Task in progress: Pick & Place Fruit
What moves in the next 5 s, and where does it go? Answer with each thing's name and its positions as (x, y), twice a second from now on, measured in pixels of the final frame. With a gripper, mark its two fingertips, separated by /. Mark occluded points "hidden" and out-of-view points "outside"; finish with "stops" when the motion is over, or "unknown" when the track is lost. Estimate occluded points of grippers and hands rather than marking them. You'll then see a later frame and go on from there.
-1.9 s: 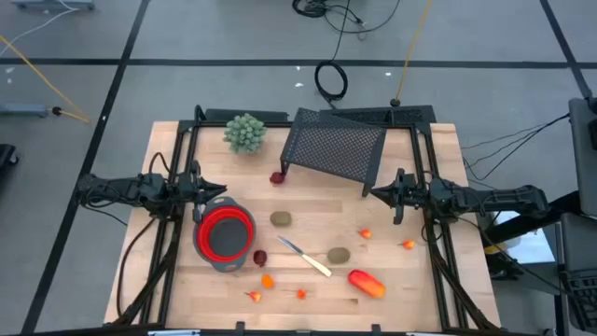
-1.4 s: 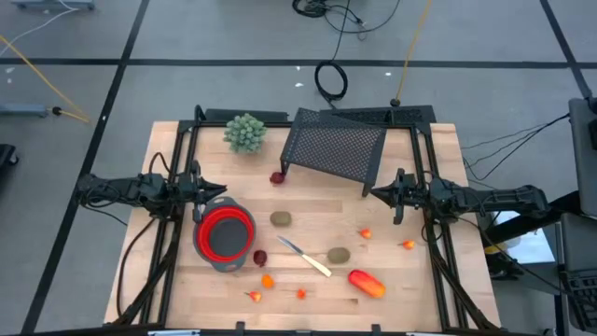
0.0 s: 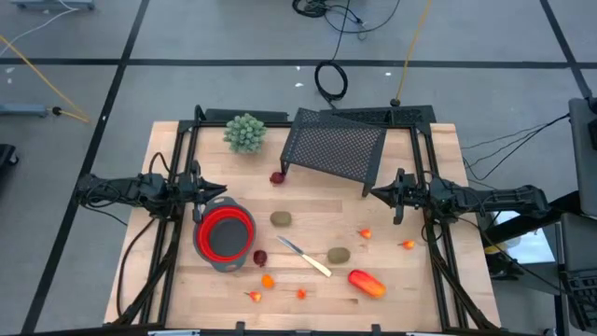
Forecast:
robot's left gripper: (227, 188)/(227, 190) (227, 188)/(227, 190) (227, 188)/(227, 190) (227, 186)/(227, 188) (233, 184)/(233, 186) (240, 187)/(241, 188) (218, 217)/(218, 218) (189, 230)/(190, 231) (192, 222)/(194, 223) (188, 220)/(197, 226) (189, 216)/(204, 225)

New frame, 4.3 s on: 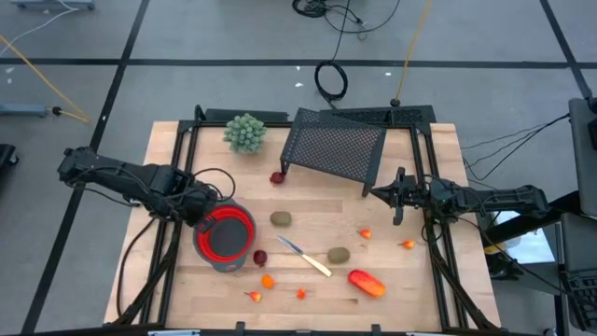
red and gray colander: (225, 234) (225, 234) (225, 234) (225, 234) (225, 234) (227, 234) (228, 234) (228, 234) (231, 221) (243, 201) (252, 189)
robot's left gripper: (191, 221)/(195, 224) (191, 216)/(203, 226) (188, 220)/(204, 227) (183, 231)/(201, 235) (183, 245)/(202, 246) (192, 247)/(209, 247) (198, 245)/(203, 245) (202, 241)/(203, 241) (207, 221)/(207, 221) (228, 196)/(228, 196) (239, 188)/(239, 188)

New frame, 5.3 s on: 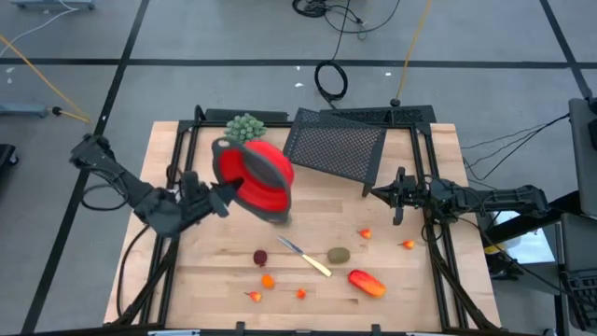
red and gray colander: (255, 178) (265, 152) (285, 149) (301, 142) (311, 131) (319, 121) (322, 119) (319, 125) (316, 132) stops
robot's left gripper: (245, 177)/(245, 177) (262, 160)/(262, 160) (274, 156)/(274, 156) (294, 151)/(294, 151) (292, 137)/(292, 137) (301, 120)/(301, 120) (296, 123)/(296, 123) (294, 129)/(294, 129) stops

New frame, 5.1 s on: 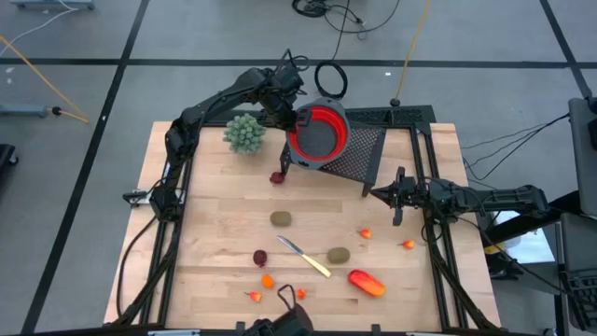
robot's left gripper: (295, 132)/(295, 132) (295, 133)/(295, 133) (292, 132)/(298, 133) (289, 129)/(298, 130) (278, 113)/(288, 114) (252, 121)/(263, 125) (264, 156)/(270, 168) (275, 191)/(278, 205) (283, 203)/(285, 217) (276, 214)/(276, 227) (278, 212)/(279, 224)

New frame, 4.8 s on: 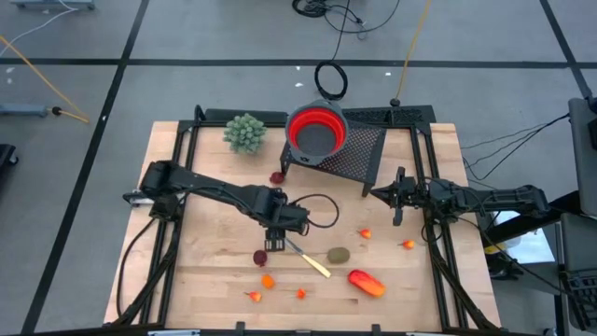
robot's left gripper: (278, 216)/(278, 228) (279, 211)/(280, 223) (279, 207)/(279, 227) (282, 200)/(284, 223) (282, 201)/(285, 224) (282, 205)/(284, 228) (281, 207)/(282, 229) (280, 212)/(280, 225) (270, 196)/(273, 209) (286, 183)/(290, 197) (306, 191)/(301, 210)

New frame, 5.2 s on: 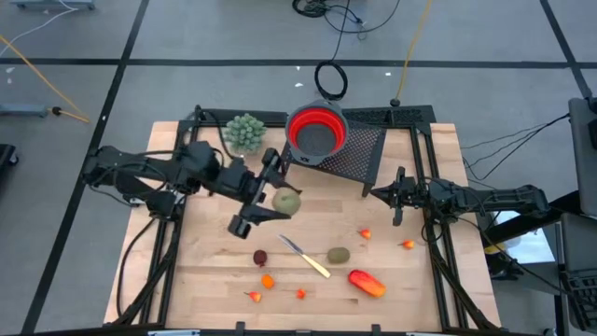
brown kiwi: (286, 202) (280, 192) (289, 162) (293, 157) (296, 147) (299, 133) (307, 124) (315, 118) (315, 127) (312, 133) (314, 133)
robot's left gripper: (298, 194)/(288, 216) (292, 193)/(281, 215) (299, 148)/(296, 158) (304, 155)/(305, 167) (300, 144)/(306, 156) (296, 121)/(303, 132) (306, 117)/(313, 129) (315, 111)/(322, 122) (310, 125)/(316, 136) (308, 130)/(314, 141) (310, 132)/(316, 143)

